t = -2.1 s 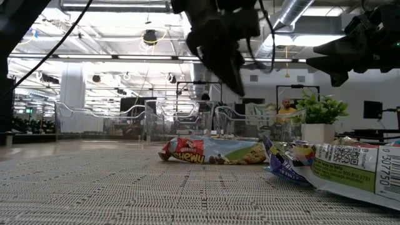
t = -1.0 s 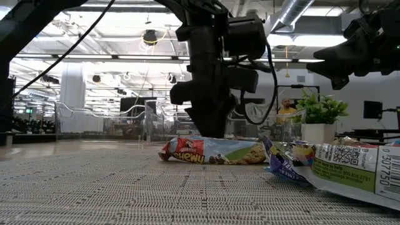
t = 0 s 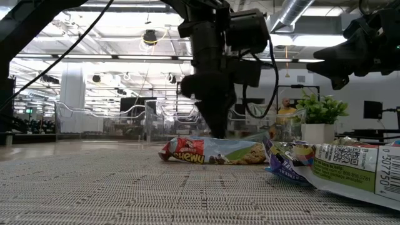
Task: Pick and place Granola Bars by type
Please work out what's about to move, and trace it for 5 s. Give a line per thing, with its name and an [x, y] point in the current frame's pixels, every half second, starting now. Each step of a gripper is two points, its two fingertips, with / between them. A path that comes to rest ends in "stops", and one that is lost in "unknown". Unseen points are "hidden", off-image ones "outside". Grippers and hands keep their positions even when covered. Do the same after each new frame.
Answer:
green and tan granola bar: [230, 136] [205, 98] [180, 61] [132, 75] [112, 84] [102, 135] stops
robot's left gripper: [222, 141]/[220, 141] [228, 82]/[228, 81] [174, 65]/[174, 63] [128, 78]/[129, 78] [107, 86]/[109, 87] [106, 93]/[111, 94] [123, 91]/[126, 90] [148, 75]/[147, 71] [131, 46]/[119, 36] [159, 61]/[150, 48] [207, 101]/[207, 92]

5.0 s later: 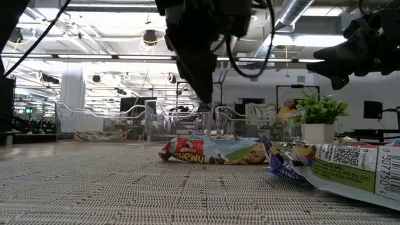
red Quaker Chewy granola bar: [215, 151] [215, 151] [218, 146] [221, 139] [232, 99] [222, 78] [200, 96] [190, 113] [181, 130] [177, 137] [177, 137]
robot's left gripper: [207, 101]/[207, 92] [207, 116]/[205, 110] [202, 156]/[198, 157] [202, 154]/[202, 155] [222, 88]/[223, 86] [217, 74]/[219, 72] [187, 92]/[189, 91] [178, 95]/[180, 94] [185, 94]/[187, 92] [209, 62]/[208, 58] [211, 54]/[209, 47]

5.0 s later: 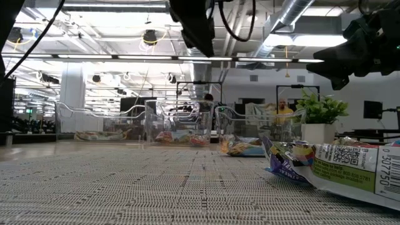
blue and orange granola bar: [258, 147] [258, 147] [258, 147] [258, 147] [260, 146] [261, 146] [245, 102] [203, 90] [161, 78] [119, 66] [119, 99]
robot's left gripper: [211, 54]/[209, 47] [229, 89]/[228, 80] [263, 115]/[267, 112] [259, 144]/[261, 147] [254, 156]/[254, 160] [253, 153]/[253, 153] [232, 106]/[233, 105] [181, 59]/[181, 58] [135, 52]/[136, 52] [114, 67]/[115, 67] [116, 103]/[117, 104]
robot's right gripper: [312, 59]/[306, 68] [312, 59]/[306, 68] [312, 60]/[306, 70] [312, 60]/[306, 70] [312, 69]/[306, 78] stops

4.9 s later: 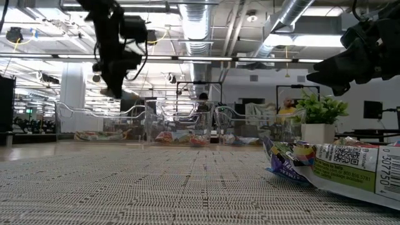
blue and orange granola bar: [120, 94] [114, 116] [119, 136] stops
white and green granola bar with QR code: [358, 173] [358, 173] [358, 173] [358, 173] [358, 173] [358, 173] [358, 173] [358, 173] [360, 173] [365, 173] [367, 173]
robot's left gripper: [117, 96]/[119, 97] [109, 117]/[110, 118] [114, 114]/[117, 115] [162, 56]/[163, 54] [186, 44]/[179, 37] [205, 53]/[203, 34] [241, 78]/[260, 48] [277, 77]/[302, 58] [280, 122]/[311, 108] [305, 150]/[349, 134] [265, 164]/[299, 159]

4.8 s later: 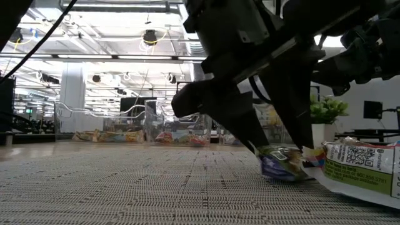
purple oatmeal granola bar: [298, 162] [300, 159] [317, 135] [304, 104] [260, 88] [247, 77] [250, 76] [252, 100] [250, 129] [249, 136] [249, 136]
robot's left gripper: [272, 160]/[307, 153] [281, 164]/[302, 160] [310, 134]/[313, 133] [292, 102]/[292, 102] [247, 87]/[247, 86] [230, 75]/[230, 75] [244, 76]/[244, 76] [246, 100]/[247, 100] [243, 99]/[247, 98] [240, 72]/[244, 69] [253, 94]/[256, 90]

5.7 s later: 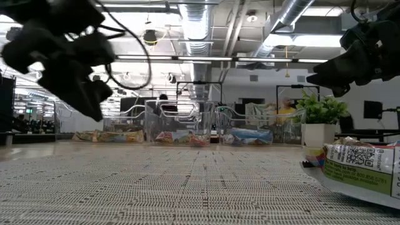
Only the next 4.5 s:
robot's left gripper: [104, 119]/[95, 115] [83, 106]/[72, 100] [80, 102]/[70, 96] [90, 82]/[82, 77] [101, 49]/[93, 42] [101, 52]/[93, 45] stops
robot's right gripper: [312, 72]/[306, 81] [312, 72]/[306, 81] [312, 72]/[306, 81] [312, 72]/[306, 81] [312, 72]/[306, 80] [312, 72]/[306, 80] [312, 72]/[306, 81] [308, 51]/[306, 69] [313, 28]/[311, 45] [367, 15]/[357, 46]

